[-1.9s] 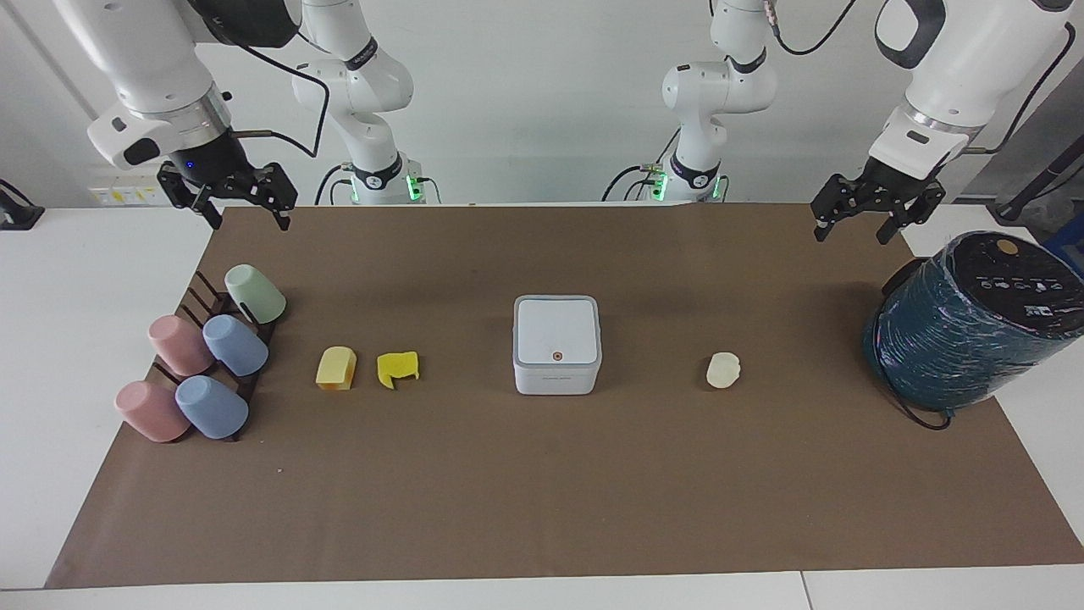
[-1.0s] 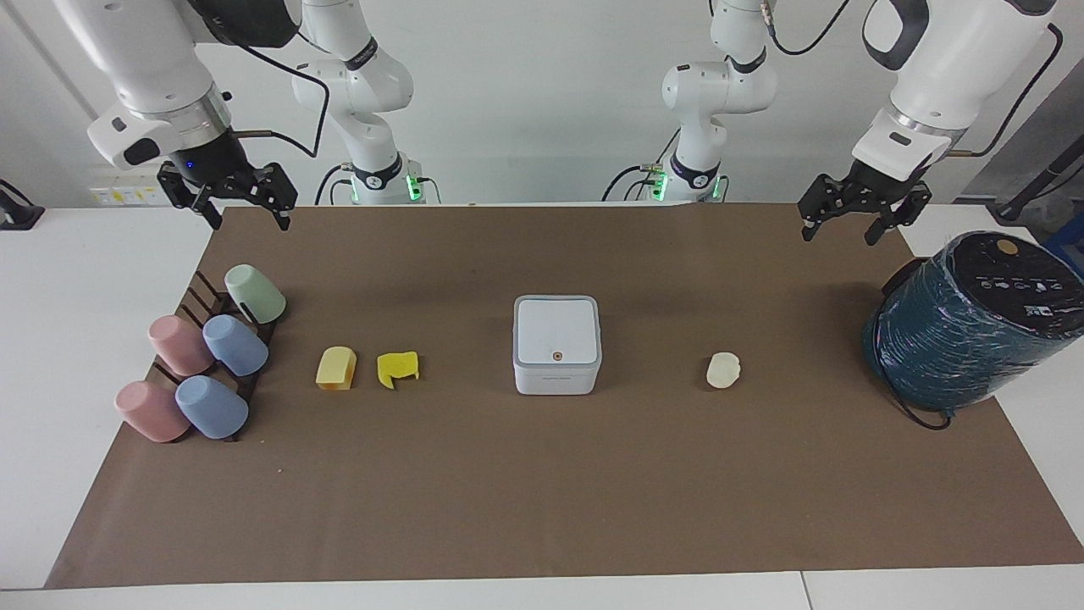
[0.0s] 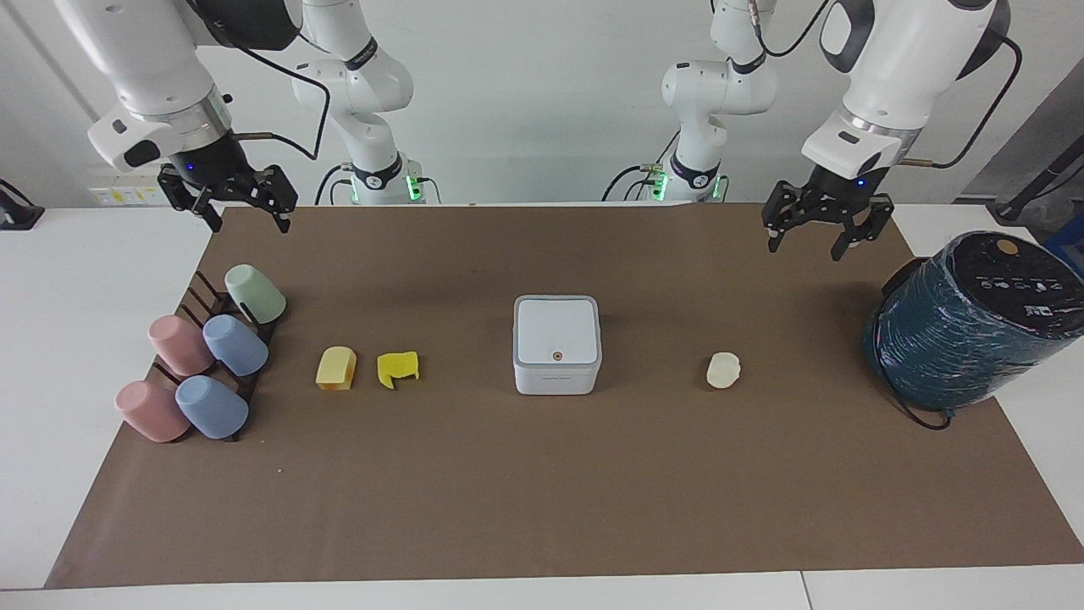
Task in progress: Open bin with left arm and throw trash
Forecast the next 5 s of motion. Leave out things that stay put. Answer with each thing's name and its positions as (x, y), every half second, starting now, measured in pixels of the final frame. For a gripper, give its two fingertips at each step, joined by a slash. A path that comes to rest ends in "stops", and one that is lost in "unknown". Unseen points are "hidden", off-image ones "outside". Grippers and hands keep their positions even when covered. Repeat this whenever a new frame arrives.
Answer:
pale yellow-orange sponge piece: (335, 368) (335, 368) (335, 368) (335, 368) (335, 368) (334, 369) (425, 338) (510, 317) (540, 323) (532, 328) (538, 340)
robot's left gripper: (765, 250)/(824, 259) (694, 292)/(703, 295) (601, 326)/(601, 327) (565, 347)/(566, 347) (553, 349)/(554, 349) (575, 299)/(576, 299) (621, 275)/(621, 275) (659, 323)/(685, 325) (690, 344)/(739, 347) (692, 368)/(739, 371) (710, 385)/(753, 386)
robot's right gripper: (219, 228)/(283, 229) (230, 263)/(292, 261) (268, 336)/(323, 332) (303, 376)/(352, 372) (316, 376)/(347, 373) (331, 367)/(336, 367) (427, 320)/(432, 320) (528, 319)/(533, 320) (540, 327)/(557, 330) (518, 321)/(561, 328) (535, 312)/(578, 318)

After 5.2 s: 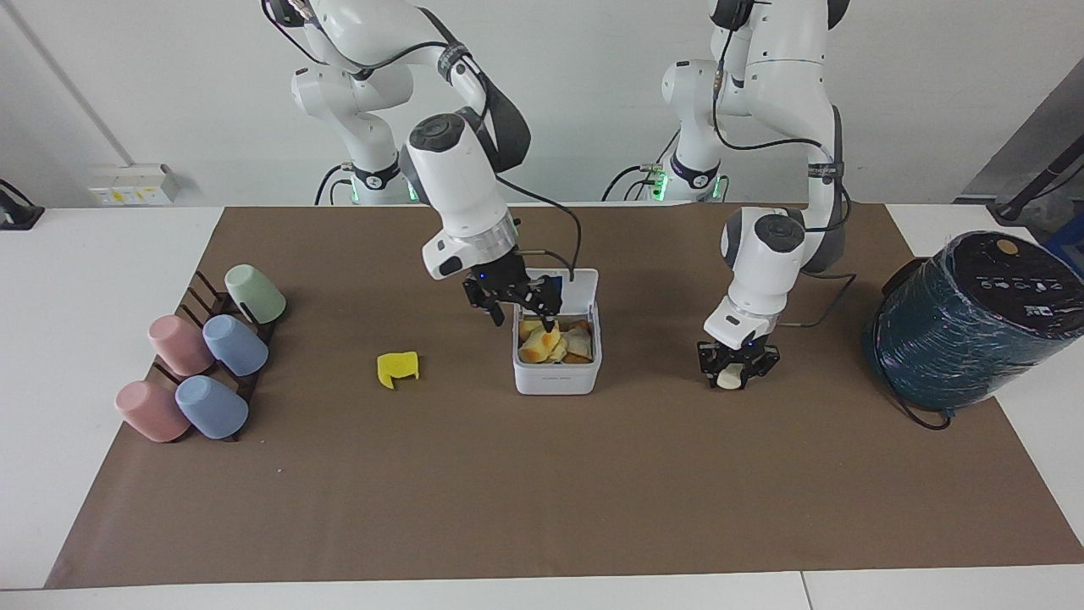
bright yellow scrap: (398, 368) (398, 368) (398, 368) (398, 368) (403, 368) (448, 345) (534, 325) (567, 330) stops
off-white lump: (730, 373) (720, 369) (644, 348) (590, 331) (580, 345) stops
robot's left gripper: (714, 386)/(742, 387) (712, 383)/(723, 384) (635, 360)/(643, 361) (564, 335)/(578, 337) (558, 326)/(608, 334) (667, 325)/(719, 325) (774, 307)/(829, 308) (830, 266)/(891, 267) (826, 251)/(887, 253) (821, 240)/(879, 242) (820, 239)/(877, 241)
robot's right gripper: (503, 324)/(550, 329) (373, 362)/(425, 354) (374, 380)/(419, 363) (387, 378)/(412, 369) (390, 377)/(391, 377) (417, 352)/(418, 352) (532, 326)/(533, 326) (542, 335)/(559, 336) (487, 334)/(537, 334) (347, 300)/(406, 302) (272, 236)/(334, 243)

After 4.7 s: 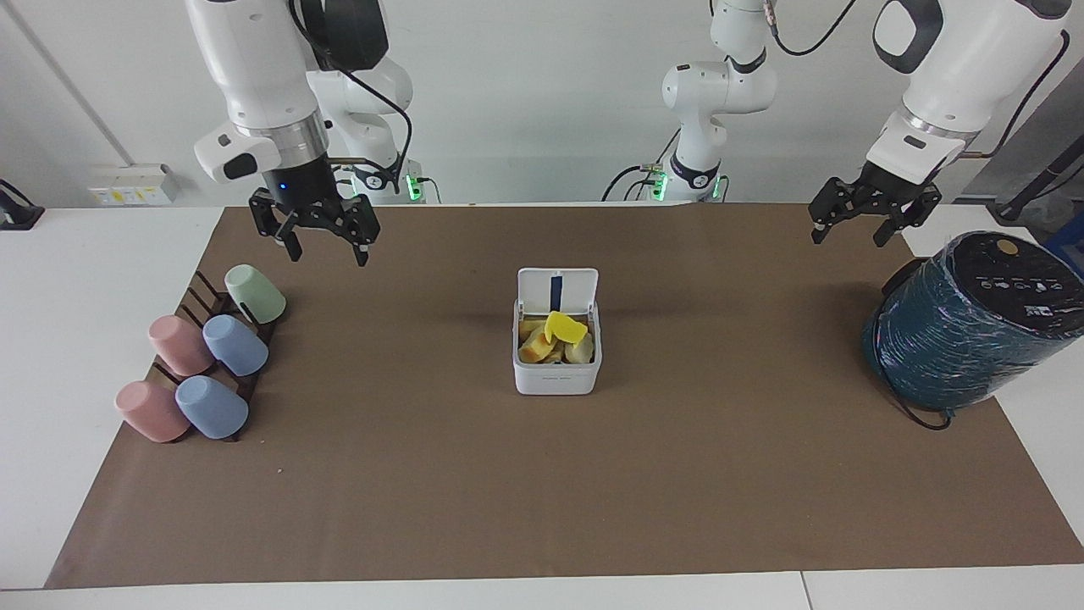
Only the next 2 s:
robot's right gripper: (303, 261)/(364, 266) (248, 233)/(311, 239) (217, 232)/(279, 238) (210, 231)/(271, 238) (218, 220)/(279, 227)

